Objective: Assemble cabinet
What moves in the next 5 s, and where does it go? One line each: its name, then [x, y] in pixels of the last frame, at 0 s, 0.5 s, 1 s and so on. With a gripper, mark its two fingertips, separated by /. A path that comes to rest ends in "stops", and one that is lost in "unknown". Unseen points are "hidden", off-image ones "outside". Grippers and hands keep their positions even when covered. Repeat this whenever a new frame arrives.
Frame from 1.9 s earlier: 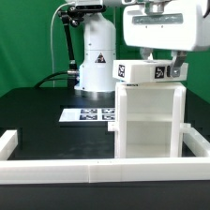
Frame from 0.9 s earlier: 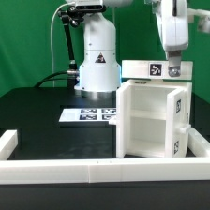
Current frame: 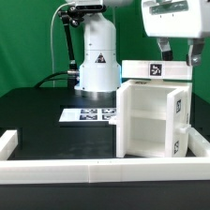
white cabinet top block: [157, 70] [155, 69] [152, 69] [152, 70] [151, 71] [151, 72] [151, 72] [152, 72] [151, 72] [152, 72] [154, 74]
white cabinet body with doors: [155, 119] [153, 120] [151, 122] [150, 124] stops
gripper: [169, 60]/[195, 64] [161, 61]/[201, 61] [158, 62]/[204, 59] [160, 60]/[202, 54] [157, 55]/[197, 49] [155, 59]/[173, 53] [156, 62]/[159, 56] [152, 73]/[156, 66] [151, 73]/[155, 68] [145, 73]/[159, 68] [138, 73]/[166, 70]

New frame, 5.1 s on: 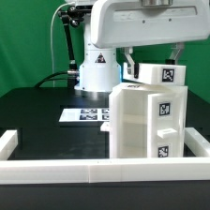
white cabinet top block: [154, 74] [151, 74] [157, 74] [164, 74] [169, 74] stops
white cabinet body with doors: [149, 123] [150, 123] [154, 123] [159, 123] [162, 123] stops
gripper: [137, 73]/[168, 70] [137, 72]/[170, 71] [144, 72]/[172, 73] [153, 72]/[171, 73] [164, 71]/[170, 74] [167, 68]/[174, 71] [170, 61]/[178, 61] [164, 58]/[200, 57] [158, 60]/[208, 54] [157, 61]/[201, 53] [167, 64]/[184, 55]

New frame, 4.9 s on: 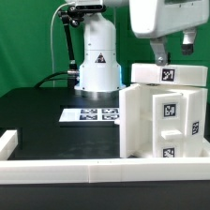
white cabinet top block: [169, 74] [169, 74] [169, 74] [168, 74] [166, 75] [165, 75] [166, 75] [163, 76] [167, 76] [175, 76] [181, 76]
white cabinet body with doors: [163, 123] [163, 123] [163, 123] [162, 123] [161, 123] [161, 123] [160, 123] [160, 123] [163, 123] [168, 123] [173, 123]
gripper: [165, 64]/[187, 55] [170, 66]/[175, 57] [165, 71]/[171, 62] [155, 77]/[163, 67] [155, 75]/[162, 68] [149, 74]/[167, 68] [146, 73]/[176, 69] [145, 72]/[179, 71] [156, 72]/[186, 73] [171, 71]/[188, 75] [177, 69]/[192, 75]

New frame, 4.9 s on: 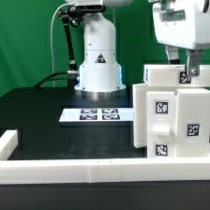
gripper: [177, 70]/[190, 75] [178, 64]/[196, 68] [171, 65]/[204, 67] [164, 66]/outside [164, 59]/outside [165, 61]/[205, 54] [171, 67]/[183, 59] [181, 68]/[163, 61] [184, 69]/[156, 62] [200, 67]/[165, 59] [192, 78]/[160, 68]

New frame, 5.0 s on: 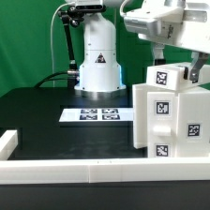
white cabinet top block: [179, 75] [177, 76] [178, 76] [177, 77] [176, 77] [176, 77] [176, 77] [174, 77] [172, 77] stops
white cabinet body with doors: [174, 123] [171, 123] [170, 124] [169, 124] [167, 124] [166, 124] [165, 124] [163, 123] [160, 123] stops
gripper: [192, 78]/[160, 68] [181, 78]/[160, 71] [174, 78]/[159, 71] [164, 77]/[165, 70] [157, 75]/[174, 70] [155, 72]/[184, 72] [157, 71]/[189, 73] [163, 70]/[195, 75] [163, 69]/[202, 77] [163, 56]/[206, 62] [166, 55]/outside

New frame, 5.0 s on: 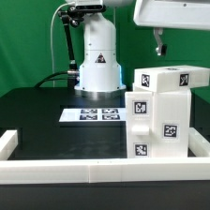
white cabinet top block: [172, 78] [172, 78] [172, 78] [172, 78] [172, 78] [170, 78] [167, 78] [164, 79] [160, 79] [158, 79] [156, 79]
white cabinet body with doors: [159, 123] [159, 123] [159, 123] [159, 123] [159, 123] [157, 123] [156, 123] [155, 124] [152, 124] [147, 124] [145, 124]
gripper: [166, 55]/outside [174, 58]/[199, 55] [185, 62]/[179, 53] [190, 64]/[156, 52] [184, 76]/[148, 62] [178, 84]/[146, 68] [168, 81]/[151, 70] [151, 81]/[151, 70] [143, 78]/[159, 71] [136, 78]/[166, 77] [141, 75]/[173, 78]

